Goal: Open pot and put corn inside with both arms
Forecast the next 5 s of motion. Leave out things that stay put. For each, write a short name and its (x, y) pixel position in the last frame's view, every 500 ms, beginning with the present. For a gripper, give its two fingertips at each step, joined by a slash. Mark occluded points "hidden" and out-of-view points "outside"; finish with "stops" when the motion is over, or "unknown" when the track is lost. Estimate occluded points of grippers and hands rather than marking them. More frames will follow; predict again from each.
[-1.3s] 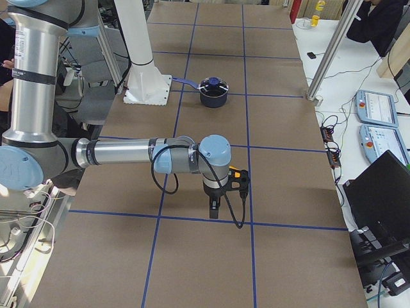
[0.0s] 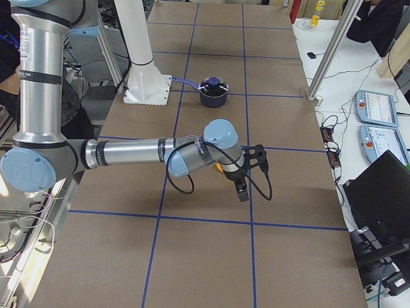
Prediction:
glass pot lid with blue knob: (213, 86) (213, 86) (213, 86) (213, 86) (213, 86) (213, 86) (213, 85) (213, 84) (215, 70) (217, 50) (219, 31)
robot's left gripper: outside (246, 9)/(241, 12) (245, 33)/(242, 38) (228, 58)/(227, 65) (219, 74)/(219, 81) (216, 78)/(216, 87) (215, 80)/(215, 88) (214, 81)/(215, 87) (211, 65)/(210, 71) (218, 43)/(215, 48) (222, 29)/(217, 34)
robot's right gripper: (241, 176)/(246, 197) (250, 152)/(256, 172) stops

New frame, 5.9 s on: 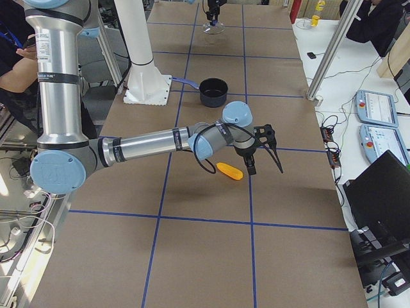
yellow corn cob: (229, 171) (229, 171) (229, 171) (229, 171) (229, 171) (229, 171) (229, 171) (229, 171) (229, 171) (229, 171) (230, 160)
robot's left gripper: (215, 26)/(211, 29) (214, 28)/(210, 31) (216, 27)/(210, 31) (218, 24)/(212, 28) (227, 9)/(222, 14) outside/(224, 0) outside stops
robot's right gripper: (247, 153)/(252, 172) (247, 153)/(252, 172) (247, 153)/(252, 172) (247, 153)/(252, 172) (248, 153)/(252, 172) (247, 154)/(252, 173) (243, 159)/(246, 178) (234, 167)/(234, 185) (230, 164)/(229, 180) (236, 166)/(235, 181) (238, 167)/(238, 174)

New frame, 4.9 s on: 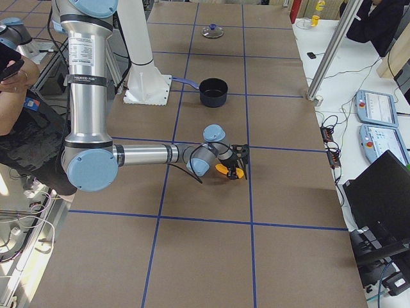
yellow corn cob: (229, 171) (233, 135) (236, 99) (228, 92) (216, 90) (214, 91) (213, 93) hidden hidden (213, 93) (213, 93)
robot's right gripper: (238, 169)/(237, 178) (243, 144)/(243, 151) (245, 95)/(244, 102) (228, 81)/(228, 87) (225, 81)/(225, 90) (224, 78)/(223, 92) (237, 94)/(237, 107) (248, 130)/(253, 144) (239, 174)/(246, 193) (220, 199)/(223, 222) (216, 205)/(218, 229)

